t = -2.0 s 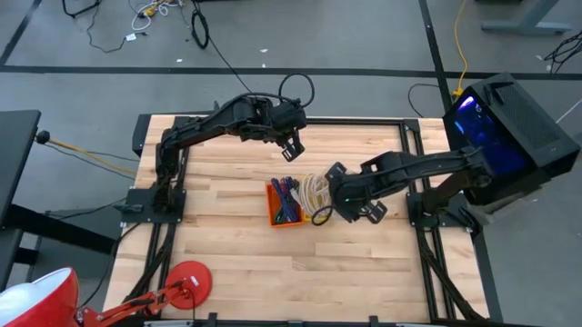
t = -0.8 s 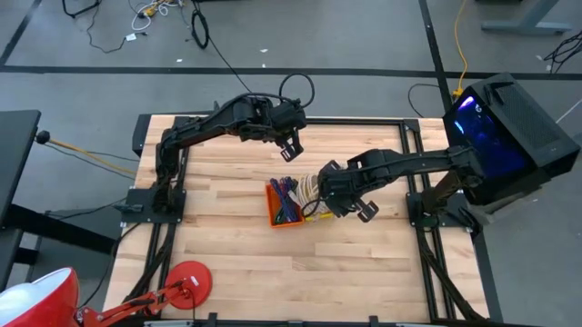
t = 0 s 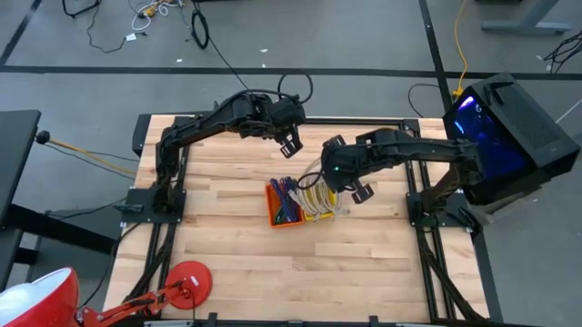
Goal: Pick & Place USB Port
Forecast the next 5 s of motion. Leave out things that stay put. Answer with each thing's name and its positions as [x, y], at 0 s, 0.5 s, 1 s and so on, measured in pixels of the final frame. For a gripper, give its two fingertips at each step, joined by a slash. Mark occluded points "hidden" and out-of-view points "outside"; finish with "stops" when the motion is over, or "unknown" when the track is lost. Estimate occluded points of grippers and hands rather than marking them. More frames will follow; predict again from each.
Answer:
robot's left gripper: [284, 126]/[286, 128] [285, 125]/[286, 127] [285, 127]/[286, 129] [285, 127]/[286, 129] [285, 126]/[286, 128] [287, 125]/[289, 127] [287, 125]/[288, 127] [272, 139]/[273, 141] [242, 154]/[244, 155] [230, 172]/[230, 173] [235, 192]/[236, 193]
robot's right gripper: [336, 175]/[336, 175] [333, 188]/[332, 188] [340, 190]/[340, 190] [341, 190]/[340, 188] [339, 182]/[337, 180] [331, 187]/[327, 179] [327, 178]/[322, 169] [340, 155]/[342, 145] [372, 154]/[374, 145] [366, 170]/[366, 163] [360, 185]/[357, 181]

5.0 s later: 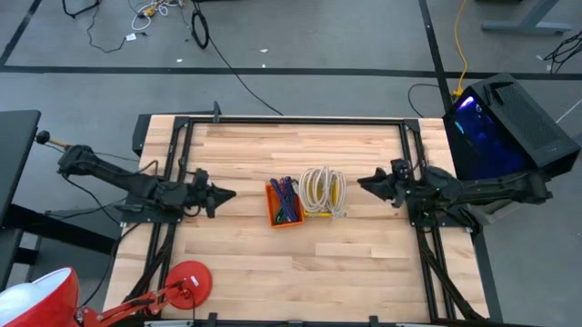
robot's left gripper: [235, 192]/[236, 193] [234, 195]/[234, 195] [234, 207]/[234, 208] [234, 195]/[235, 197] [235, 198]/[235, 199] [235, 198]/[235, 200] [234, 193]/[234, 194] [223, 166]/[223, 167] stops
robot's right gripper: [360, 185]/[357, 181] [355, 196]/[354, 193] [356, 201]/[357, 198] [356, 198]/[356, 194] [356, 195]/[357, 190] [356, 195]/[357, 190] [356, 195]/[357, 190] [361, 187]/[362, 182] [372, 174]/[373, 169] stops

